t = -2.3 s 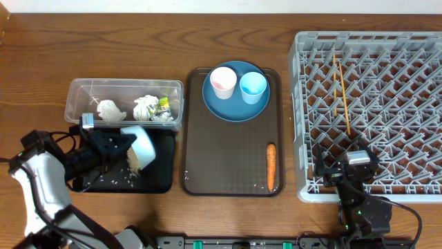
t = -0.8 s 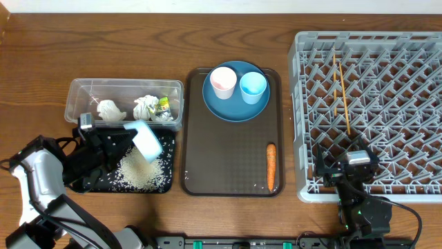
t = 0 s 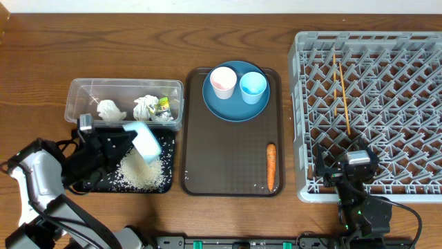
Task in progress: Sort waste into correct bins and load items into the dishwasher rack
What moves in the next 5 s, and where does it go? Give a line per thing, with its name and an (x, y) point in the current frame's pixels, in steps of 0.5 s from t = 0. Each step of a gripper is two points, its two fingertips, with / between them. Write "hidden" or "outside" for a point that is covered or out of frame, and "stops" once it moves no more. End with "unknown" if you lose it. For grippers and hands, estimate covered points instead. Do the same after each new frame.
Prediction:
light blue bowl: (144, 142) (139, 138) (134, 135) (144, 136) (177, 145) (210, 154) (223, 156) (223, 155) (227, 155) stops
robot's left gripper: (135, 134)/(135, 133) (137, 136)/(137, 136) (133, 132)/(133, 132) (137, 122)/(137, 121) (198, 128)/(199, 128) (239, 150)/(240, 150) (240, 154)/(240, 154) (239, 153)/(240, 153) (231, 152)/(247, 153) (256, 154)/(273, 155) (265, 165)/(282, 166)

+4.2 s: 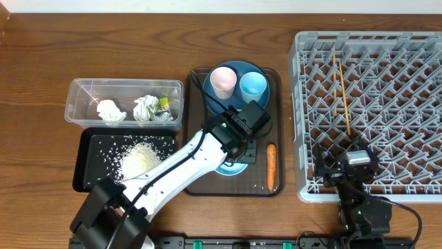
orange carrot: (271, 166) (271, 166) (271, 166) (271, 166) (225, 153) (179, 140) (138, 147) (133, 153) (131, 149) (131, 145) (132, 141)
robot's left gripper: (233, 152)/(250, 154) (262, 161)/(280, 162) (265, 166)/(282, 167) (268, 168)/(274, 169) (276, 158)/(282, 158) (181, 132)/(187, 129) (125, 150)/(129, 145) (128, 155)/(131, 150) (128, 154)/(129, 148) (127, 151)/(129, 145) (123, 145)/(128, 130)

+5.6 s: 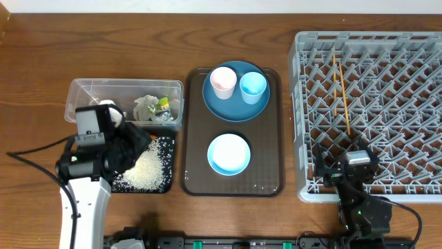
robot's left gripper: (139, 147)/(149, 134) (153, 145)/(169, 135) (166, 119)/(182, 112) (163, 120)/(182, 114) (162, 125)/(181, 117) (161, 130)/(181, 122) (186, 140)/(203, 136) (194, 117)/(214, 113) (210, 89)/(226, 85) (208, 84)/(223, 79) (208, 88)/(219, 83)
robot's right gripper: (318, 144)/(357, 139) (318, 144)/(357, 139) (308, 146)/(345, 136) (308, 157)/(345, 143) (321, 153)/(361, 144) (316, 150)/(348, 143) (334, 166)/(364, 166) (333, 149)/(347, 148) (331, 159)/(348, 158) stops

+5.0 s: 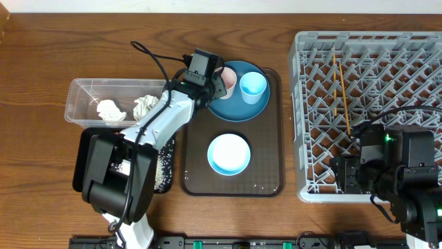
pink cup: (223, 82) (225, 86) (230, 86) (234, 86) (261, 122) (271, 138) stops
robot's left gripper: (208, 88)/(219, 83) (212, 86)/(213, 86) (191, 82)/(192, 82) (219, 90)/(220, 89) (244, 117)/(245, 116) (258, 132)/(258, 131) stops
robot's right gripper: (331, 162)/(349, 160) (330, 162)/(350, 160) (321, 162)/(358, 159) (289, 170)/(312, 144) (285, 173)/(299, 135) (283, 169)/(291, 133) (285, 171)/(288, 137) (283, 165)/(286, 133) (283, 163)/(286, 132) (282, 161)/(285, 132) (279, 162)/(281, 134)

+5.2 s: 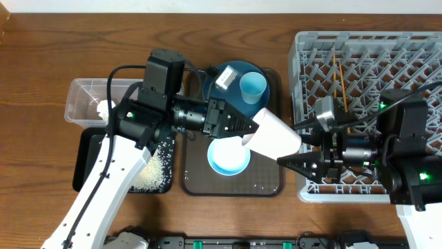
pink cup: (272, 136) (272, 132) (273, 121) (285, 122) (305, 132) (325, 142) (329, 149) (327, 154) (322, 158) stops
robot's left gripper: (257, 129)/(258, 129) (258, 130)/(259, 130) (258, 126)/(264, 126) (228, 108)/(239, 106) (203, 116)/(223, 112) (196, 121)/(226, 114) stops
robot's right gripper: (279, 159)/(281, 135) (279, 152)/(281, 128) (279, 141)/(285, 120) (288, 125)/(302, 113) (315, 132)/(337, 130) (328, 151)/(352, 152) (326, 155)/(350, 156) (323, 161)/(345, 162) (317, 161)/(351, 163) (313, 152)/(350, 154) (310, 153)/(346, 155)

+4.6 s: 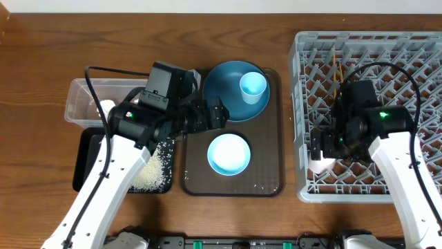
light blue cup: (253, 87) (253, 87) (253, 87) (252, 89) (248, 84) (252, 84) (272, 106) (291, 129) (289, 125) (289, 123) (294, 118)
robot's left gripper: (195, 121)/(227, 114) (197, 110)/(229, 103) (227, 86)/(243, 80) (234, 93)/(244, 88) (239, 93)/(239, 93) (242, 81)/(242, 80) (275, 122)/(275, 122) (283, 132)/(283, 132) (282, 132)/(283, 131) (284, 133)/(285, 132) (280, 127)/(286, 126)
robot's right gripper: (313, 152)/(350, 154) (308, 154)/(345, 156) (307, 155)/(343, 157) (307, 155)/(343, 158) (307, 155)/(343, 157) (302, 144)/(334, 140) (289, 155)/(308, 130) (290, 145)/(302, 128) (290, 141)/(301, 123) (290, 138)/(301, 120) (295, 128)/(307, 112)

